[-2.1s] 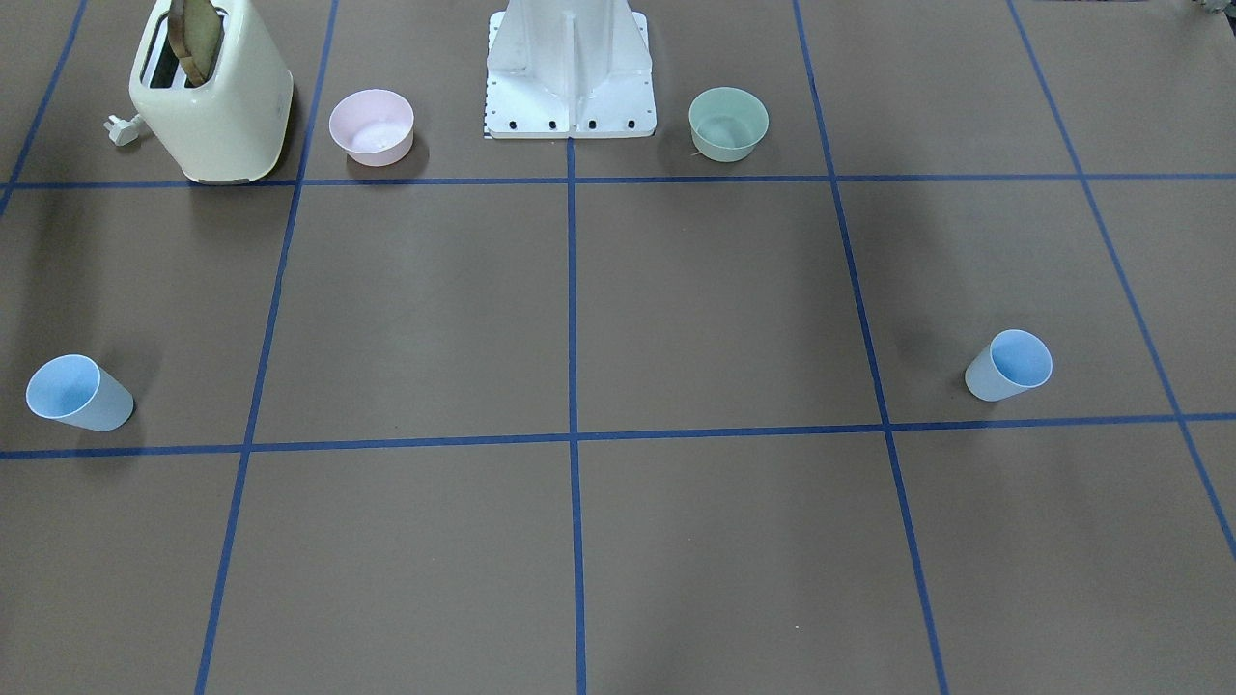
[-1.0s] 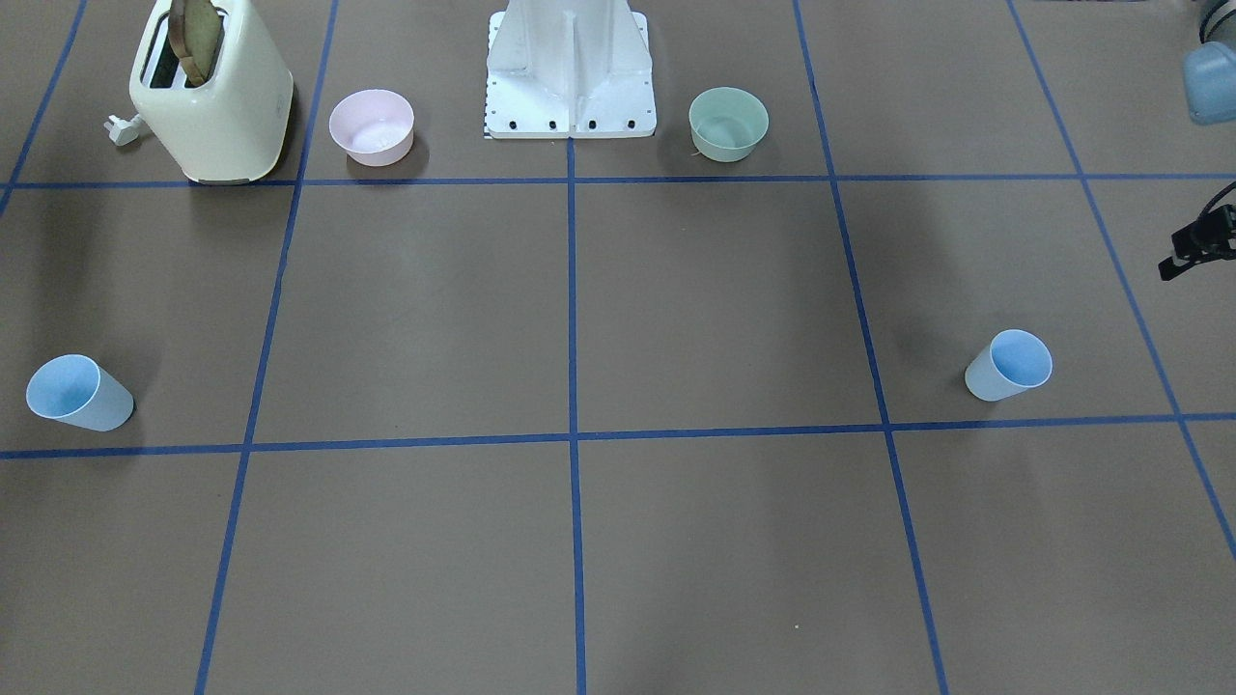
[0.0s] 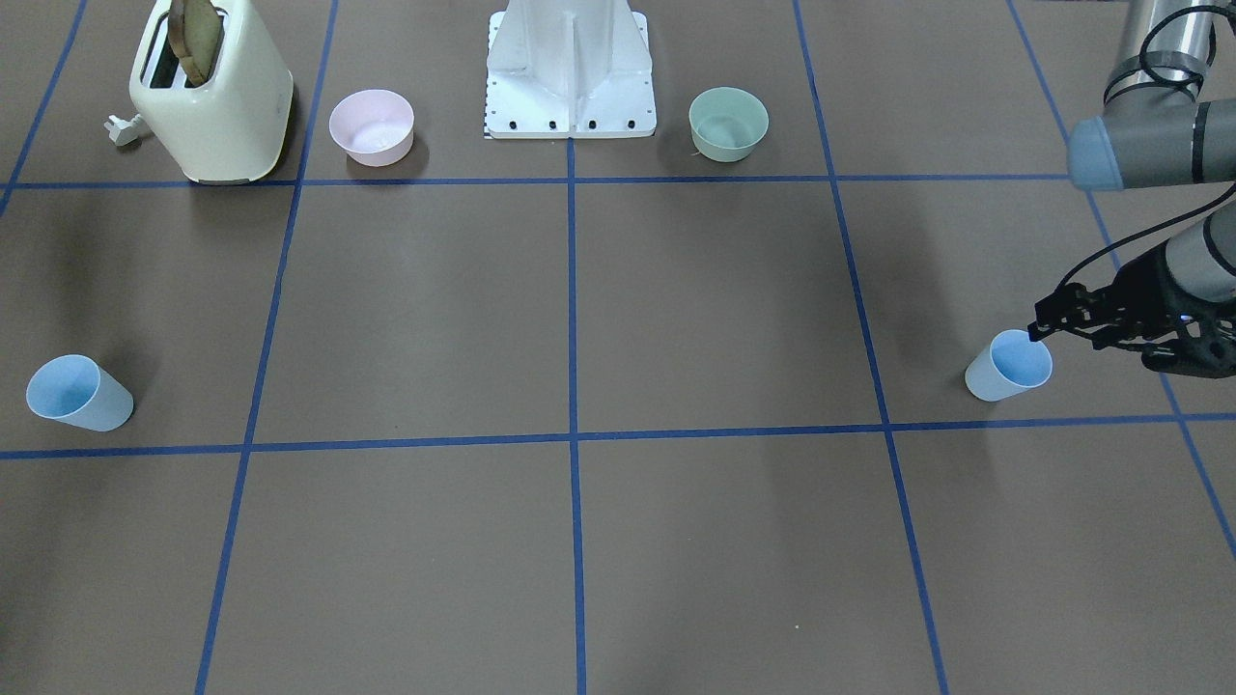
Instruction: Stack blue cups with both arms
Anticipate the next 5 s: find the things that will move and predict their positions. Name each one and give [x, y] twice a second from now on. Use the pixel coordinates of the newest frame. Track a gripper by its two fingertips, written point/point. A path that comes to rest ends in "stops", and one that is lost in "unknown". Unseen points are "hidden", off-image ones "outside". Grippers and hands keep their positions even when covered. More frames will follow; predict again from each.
light blue cup: [1008, 365] [1008, 365] [1003, 363] [997, 361] [907, 354] [804, 346] [711, 335] [618, 323] [579, 318] stops
robot's left gripper: [1092, 344]/[1031, 335] [1066, 356]/[1014, 348] [1050, 363]/[1009, 357] [1026, 365]/[1021, 364] [989, 372]/[988, 372] [837, 346]/[835, 346] [702, 317]/[700, 317] [628, 310]/[626, 310] [604, 311]/[602, 311] stops
robot's right gripper: outside outside outside outside outside outside outside [7, 356]/outside [17, 380]/outside [30, 387]/outside [43, 385]/outside

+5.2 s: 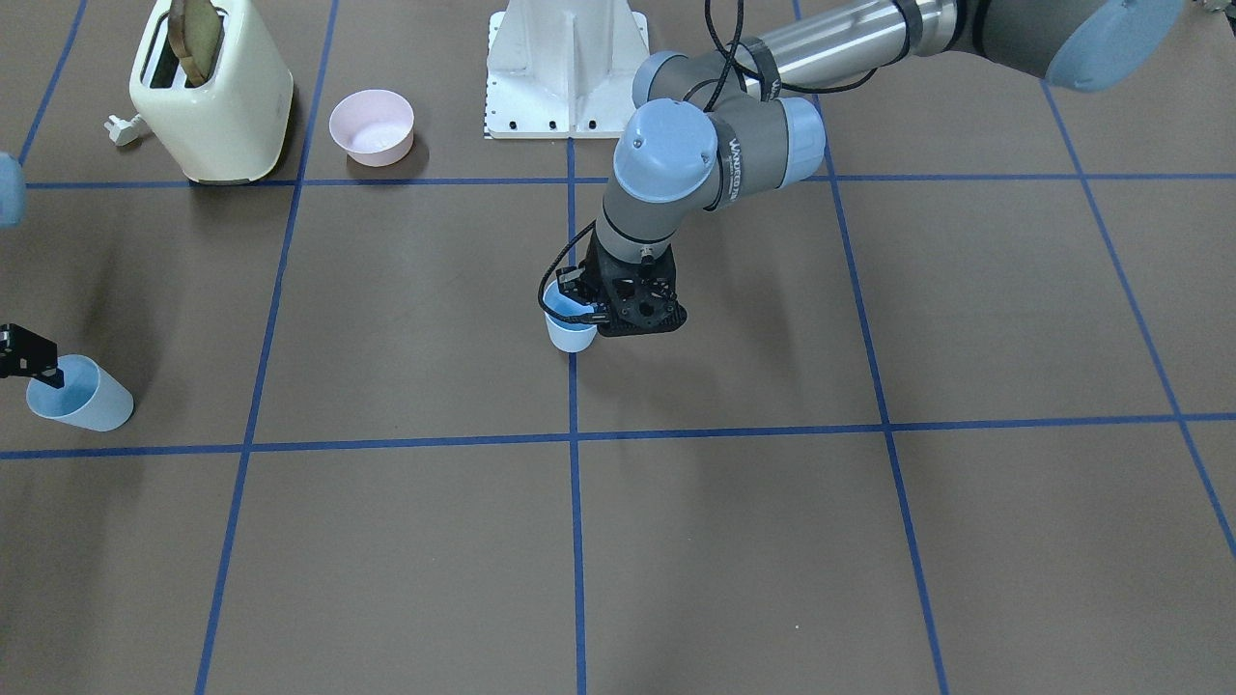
light blue cup: [79, 392] [79, 392] [80, 392] [82, 390] [84, 389] [88, 390] [115, 390] [185, 383] [283, 352] [400, 307] [510, 264]
robot's left gripper: [600, 309]/[599, 309] [601, 310]/[596, 310] [623, 307]/[568, 308] [650, 308]/[581, 307] [704, 312]/[636, 309] [756, 319]/[687, 313] [835, 338]/[767, 328] [949, 364]/[876, 348] [1056, 373]/[983, 350] [1126, 381]/[1054, 354] [1149, 382]/[1077, 354]
robot's right gripper: [48, 384]/outside [61, 383]/outside [67, 385]/outside [66, 390]/[16, 406] [59, 395]/[31, 404] [47, 399]/[44, 400] [61, 410]/[59, 411] [126, 405]/[123, 406] [264, 364]/[262, 365] [391, 316]/[389, 317] [477, 269]/[475, 269]

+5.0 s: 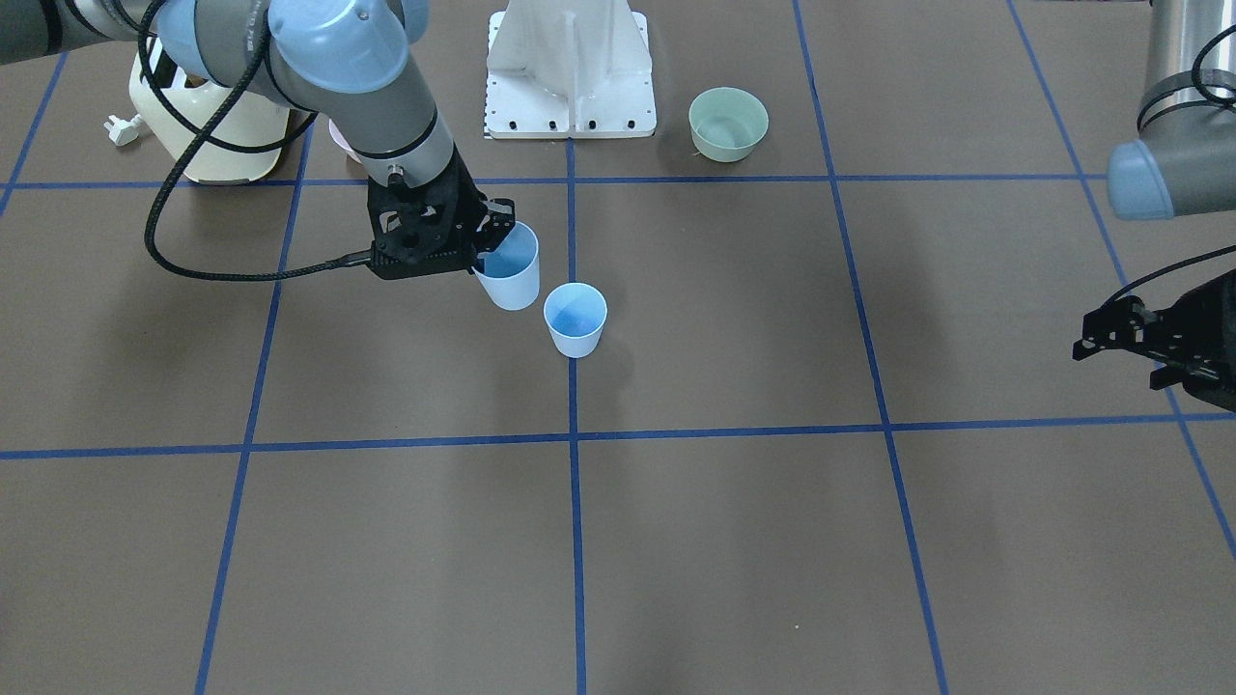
light blue cup: [508, 265] [540, 256] [553, 266] [562, 279] [572, 292] [579, 299] [577, 299] [575, 300] [575, 305] stops
robot's right gripper: [474, 271]/[471, 271] [509, 259]/[507, 259] [527, 268]/[525, 269] [537, 284]/[535, 284] [539, 296]/[537, 297] [548, 301]/[546, 302] [543, 303]/[541, 303] [544, 301]/[542, 302] [548, 300]/[537, 302] [575, 291]/[512, 303] [513, 307]/[434, 323]

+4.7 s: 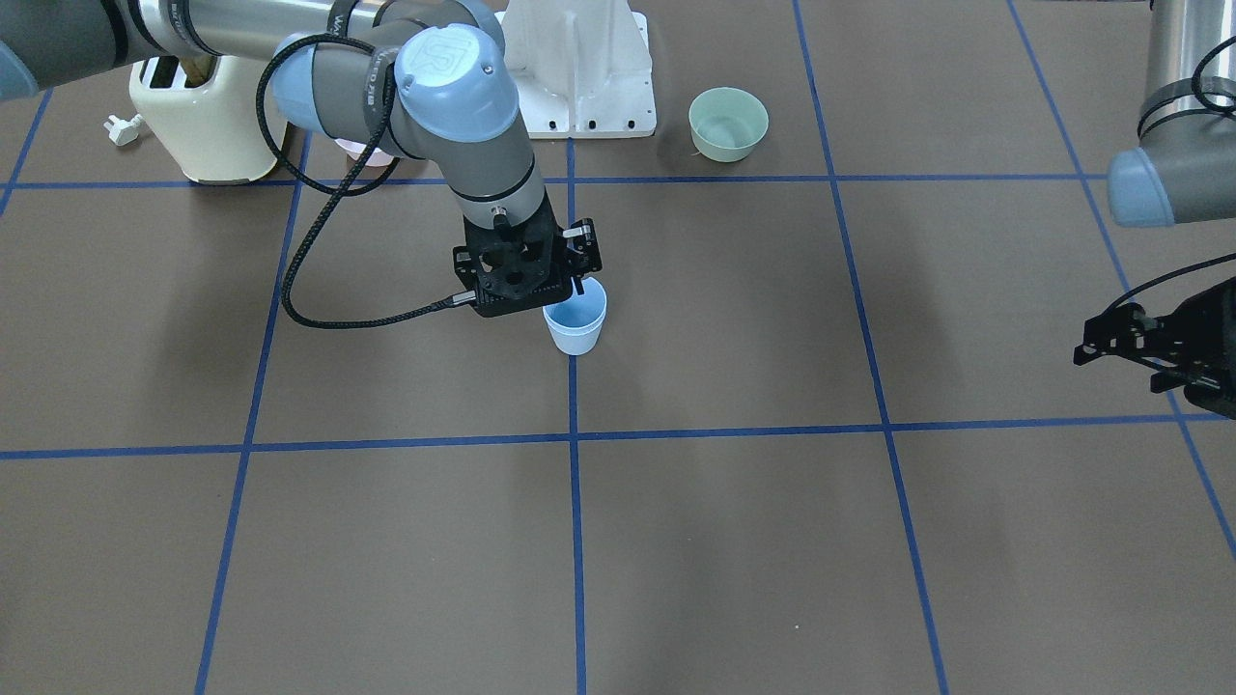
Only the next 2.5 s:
robot's left gripper: [1150, 385]/[1078, 358] [1178, 391]/[1102, 364] [1222, 379]/[1146, 356] outside/[1234, 321] outside outside
robot's right gripper: [573, 291]/[507, 306] [454, 328]/[370, 342] [246, 400]/[149, 404] outside outside outside

